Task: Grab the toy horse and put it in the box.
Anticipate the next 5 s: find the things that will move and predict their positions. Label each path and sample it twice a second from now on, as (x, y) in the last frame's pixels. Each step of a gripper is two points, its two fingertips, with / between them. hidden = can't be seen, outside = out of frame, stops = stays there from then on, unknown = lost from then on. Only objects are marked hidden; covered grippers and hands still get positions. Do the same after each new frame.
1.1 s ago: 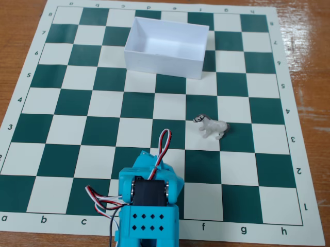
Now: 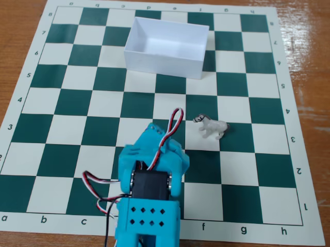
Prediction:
gray toy horse: (212, 127) (212, 127) hidden hidden (212, 127) hidden hidden hidden hidden (146, 47) (146, 47)
gripper: outside (154, 219)/(173, 207) (169, 201)/(186, 198) (176, 193)/(191, 191) (172, 193)/(184, 191) (187, 161)/(190, 158) (173, 94)/(175, 91) (166, 89)/(174, 74) (164, 139)/(164, 139) (152, 241)/(152, 241) outside

